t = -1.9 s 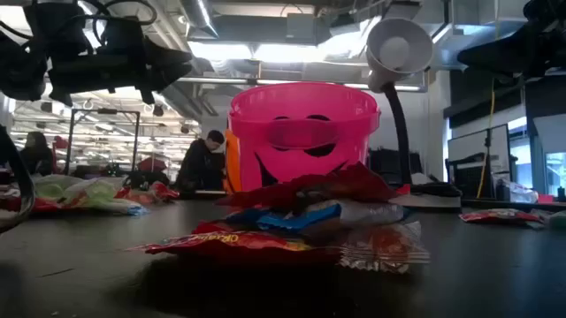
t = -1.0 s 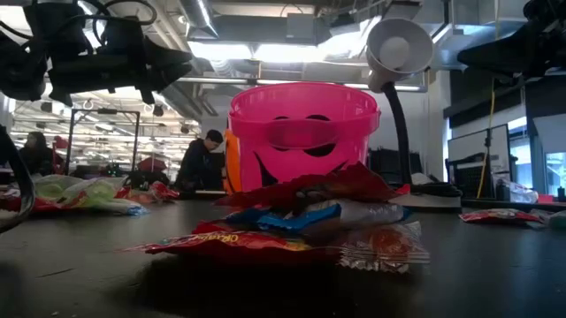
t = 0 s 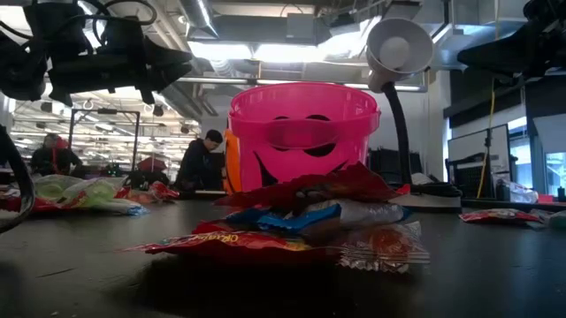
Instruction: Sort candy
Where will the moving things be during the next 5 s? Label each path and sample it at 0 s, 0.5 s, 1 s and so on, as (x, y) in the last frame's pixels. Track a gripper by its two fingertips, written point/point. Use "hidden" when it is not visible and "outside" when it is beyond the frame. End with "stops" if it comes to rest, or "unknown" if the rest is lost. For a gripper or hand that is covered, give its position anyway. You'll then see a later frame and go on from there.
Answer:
right gripper: (457, 57)/(461, 60) (457, 57)/(461, 60) (457, 57)/(461, 60) (457, 57)/(461, 60) (457, 57)/(461, 60) (460, 45)/(464, 48) (470, 0)/(475, 1) (464, 4)/(467, 8) (451, 21)/(453, 25) (444, 22)/(447, 26) (434, 27)/(437, 32)

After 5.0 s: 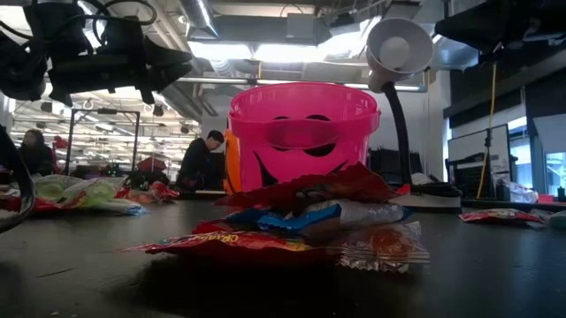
right gripper: (434, 27)/(437, 32) (432, 42)/(435, 46) (430, 44)/(433, 48) (432, 58)/(435, 61) (447, 93)/(452, 96) (474, 137)/(481, 139) (496, 172)/(504, 174) (494, 173)/(502, 175) (495, 184)/(505, 187) (498, 201)/(510, 207) (478, 190)/(490, 195)

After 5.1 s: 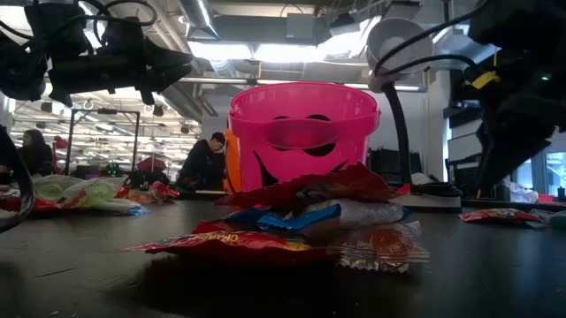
red candy packet: (502, 217) (502, 217) (503, 217) (500, 213) (481, 194) (457, 162) (438, 131) (427, 75) (406, 22) (374, 15) (333, 29)
right gripper: (473, 186)/(485, 192) (480, 203)/(490, 208) (483, 207)/(495, 212) (487, 208)/(496, 211) (471, 185)/(479, 189) (450, 154)/(458, 158) (434, 120)/(442, 124) (427, 65)/(435, 68) (408, 13)/(416, 16) (374, 5)/(381, 10) (332, 23)/(336, 30)

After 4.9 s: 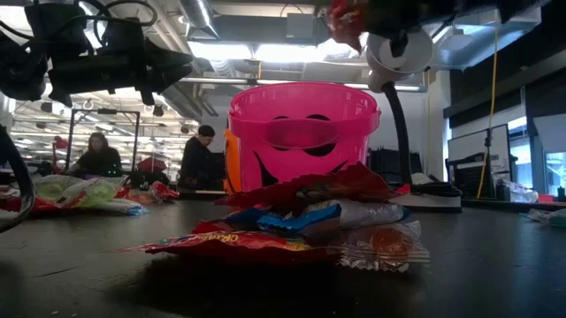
red candy packet: (348, 21) (291, 49) hidden hidden hidden hidden hidden hidden hidden hidden hidden
right gripper: (348, 15)/(353, 22) (287, 45)/(291, 50) (280, 90)/(290, 95) (302, 25)/(312, 28) (358, 30)/(365, 32) (396, 63)/(402, 66) (421, 92)/(426, 96) (447, 107)/(452, 112) (496, 125)/(504, 129) (541, 179)/(552, 182) (555, 208)/(563, 210)

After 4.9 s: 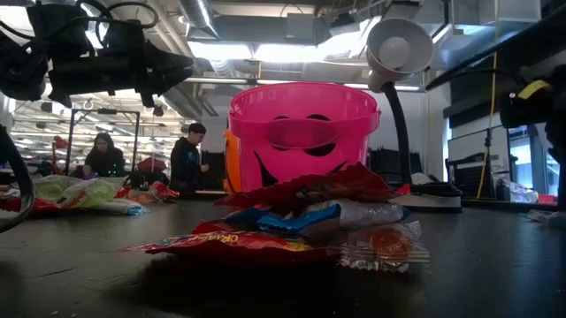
green candy in clear wrapper: (554, 219) (546, 200) (489, 128) (386, 44) (348, 52) hidden hidden hidden hidden hidden hidden
white Hershey's bar: (554, 217) (554, 217) (554, 217) (554, 217) (554, 217) (554, 217) (554, 217) (554, 217) (555, 218) (547, 219) (534, 220)
right gripper: (558, 211)/(564, 213) (543, 194)/(551, 196) (482, 121)/(490, 125) (378, 37)/(383, 42) (331, 52)/(335, 58) (374, 64)/(379, 68) (488, 124)/(496, 128) (548, 188)/(555, 191) (564, 210)/(564, 213) (551, 194)/(554, 196) (526, 164)/(533, 167)

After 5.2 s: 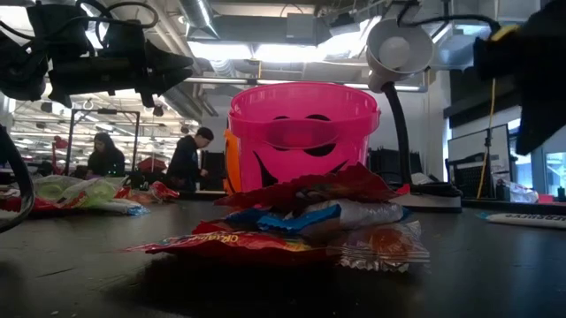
white Hershey's bar: (529, 220) (529, 220) (529, 220) (530, 219) (520, 221) (510, 223) (509, 223) (501, 214) (471, 155) (415, 37) hidden
left gripper: (193, 60)/(192, 72) (193, 60)/(192, 72) (192, 55)/(194, 70) (225, 30)/(227, 43) (232, 22)/(237, 37) (239, 13)/(246, 30) (242, 7)/(248, 25) (244, 8)/(250, 25) (235, 7)/(240, 20) (212, 1)/(215, 7) outside
right gripper: (516, 153)/(524, 155) (539, 202)/(555, 205) (542, 226)/(555, 231) (541, 228)/(554, 232) (523, 203)/(534, 207) (504, 178)/(514, 181) (546, 213)/(562, 217) (537, 220)/(552, 228) (502, 158)/(514, 165) (437, 33)/(445, 42) outside

